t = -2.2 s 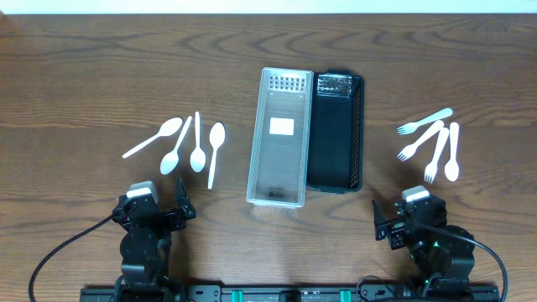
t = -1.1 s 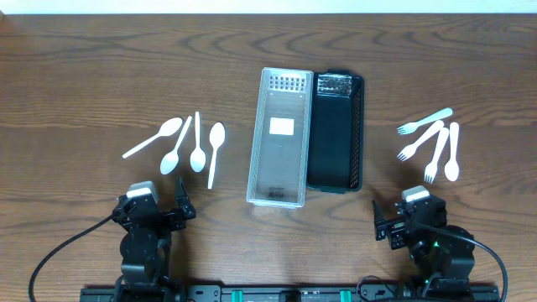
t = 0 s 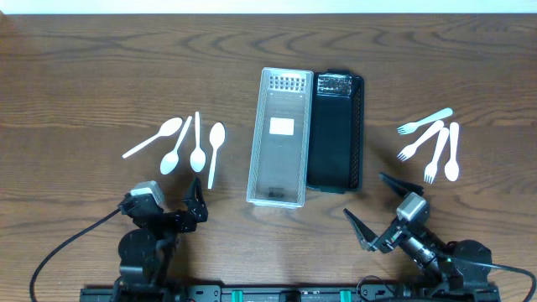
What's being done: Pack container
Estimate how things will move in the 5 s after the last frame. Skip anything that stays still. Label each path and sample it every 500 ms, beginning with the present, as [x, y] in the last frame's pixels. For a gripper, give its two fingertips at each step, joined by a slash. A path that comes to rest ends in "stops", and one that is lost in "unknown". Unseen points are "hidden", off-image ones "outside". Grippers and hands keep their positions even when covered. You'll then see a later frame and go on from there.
black plastic basket: [336, 132] [336, 132] [336, 132] [336, 132] [336, 132] [336, 132] [336, 132] [336, 132] [342, 132] [354, 133] [354, 133]
white plastic fork: [436, 156] [436, 156] [436, 156] [436, 156] [436, 156] [438, 155] [436, 142] [373, 113] [344, 138] [351, 139] [351, 139]
white plastic spoon: [453, 153] [453, 153] [453, 153] [453, 153] [454, 153] [457, 154] [472, 158] hidden [472, 158] stops
robot's left gripper: [157, 184]/[196, 179] [151, 172]/[193, 162] [161, 173]/[202, 163] [164, 179]/[204, 171] stops
robot's right gripper: [346, 211]/[379, 176] [374, 162]/[415, 151] [387, 129]/[428, 130] [428, 133]/[455, 147] [429, 145]/[452, 157] [434, 157]/[440, 161] [449, 134]/[449, 135] [357, 112]/[357, 112] [345, 121]/[371, 127] [460, 119]/[481, 137] [461, 155]/[478, 176]

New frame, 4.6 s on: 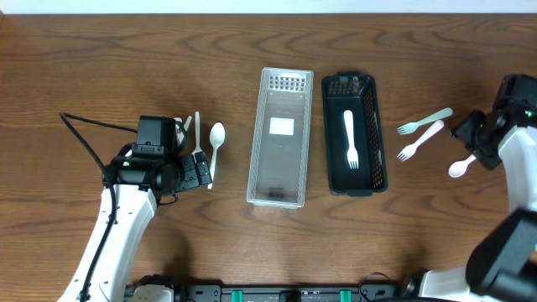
white plastic spoon: [472, 158] [474, 161] [469, 149] [415, 110] [353, 115] [347, 134] stops
white plastic fork: [420, 141] [420, 141] [420, 141] [420, 141] hidden [420, 141] [421, 142] [427, 146] [412, 119] [375, 109] [339, 140]
robot's right gripper: [462, 133]/[483, 153] [461, 160]/[476, 178] [466, 166]/[466, 166] [399, 99]/[399, 99] [343, 127]/[357, 128] [405, 92]/[436, 106] [423, 126]/[444, 144] [422, 145]/[429, 152] [429, 126]/[430, 127] [364, 112]/[365, 112] [354, 103]/[378, 106]

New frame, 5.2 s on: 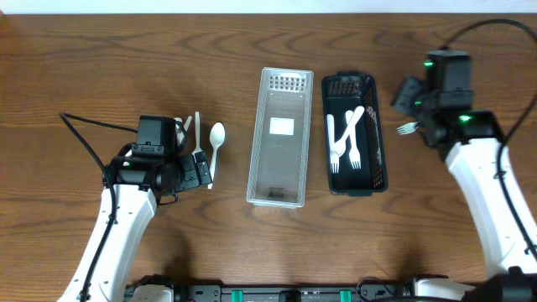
mint green plastic fork: [425, 122] [425, 122] [425, 122] [431, 129] [421, 122] [388, 86] [350, 136] [362, 140] stops
robot's left gripper: [164, 179]/[204, 171] [164, 179]/[204, 171] [164, 179]/[204, 171] [164, 179]/[204, 171] [164, 179]/[204, 171] [164, 179]/[204, 171] [164, 180]/[204, 171] [171, 177]/[210, 166] [172, 155]/[212, 146] [195, 142]/[230, 145] [205, 151]/[234, 160]
robot's right gripper: [404, 87]/[425, 96] [431, 101]/[446, 117] [417, 118]/[430, 132] [424, 129]/[430, 136] [428, 140]/[428, 141] [386, 92]/[387, 93] [341, 123]/[379, 127] [422, 95]/[469, 111] [430, 119]/[475, 138] [429, 124]/[474, 144] [427, 132]/[472, 152]

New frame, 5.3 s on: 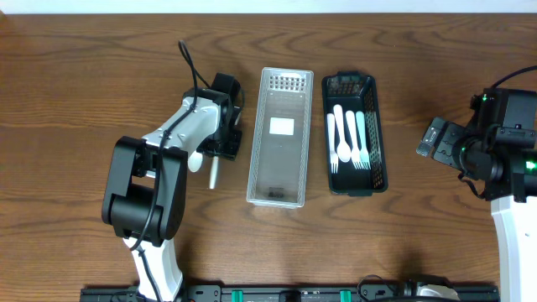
white plastic spoon: [216, 154] [220, 141] [258, 140] [272, 153] stops
white plastic spoon: [196, 144] [196, 144] [196, 144] hidden [196, 144] [196, 144] [196, 144] [197, 160] [248, 159] [283, 159] [282, 165]
robot's left gripper: [214, 152]/[229, 156] [216, 160]/[217, 160] [278, 120]/[279, 120] [256, 143]/[286, 151] [180, 122]/[216, 123] [179, 137]/[211, 137] [191, 148]/[211, 148] [200, 162]/[201, 162] [239, 130]/[240, 131] [281, 157]/[289, 160] [214, 125]/[240, 130]

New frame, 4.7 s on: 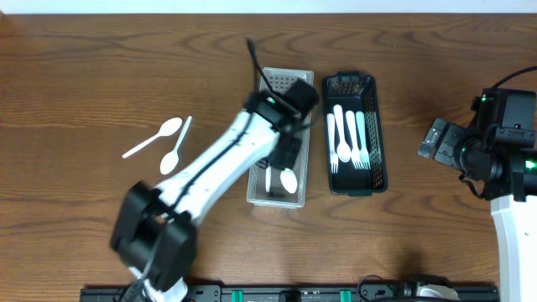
white plastic spoon: [176, 148] hidden [176, 148] [177, 148] [182, 153] [190, 173] [239, 167] [284, 161] [271, 165] stops
robot's left gripper: [269, 159]/[278, 163] [165, 124]/[186, 126] [165, 138]/[186, 142] [168, 149]/[188, 154] [181, 150]/[187, 151] [190, 175]/[190, 175] [251, 133]/[252, 134] [279, 149]/[297, 155] [187, 102]/[220, 108] [136, 121]/[162, 128] [144, 133]/[165, 139]

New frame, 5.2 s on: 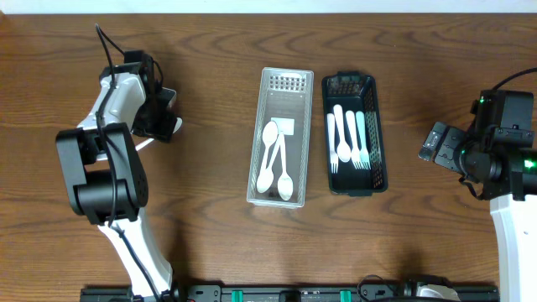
white plastic spoon: [154, 138] [167, 150] [200, 154] [251, 145] [280, 159] [280, 166] stops
robot's left gripper: [146, 134]/[167, 140] [162, 151]/[163, 151] [198, 157]/[199, 157] [269, 141]/[269, 142] [260, 147]/[297, 157] [247, 126]/[293, 143] [247, 126]/[293, 144] [210, 101]/[261, 115] [109, 155]/[164, 148] [118, 188]/[166, 179] [118, 198]/[163, 185]

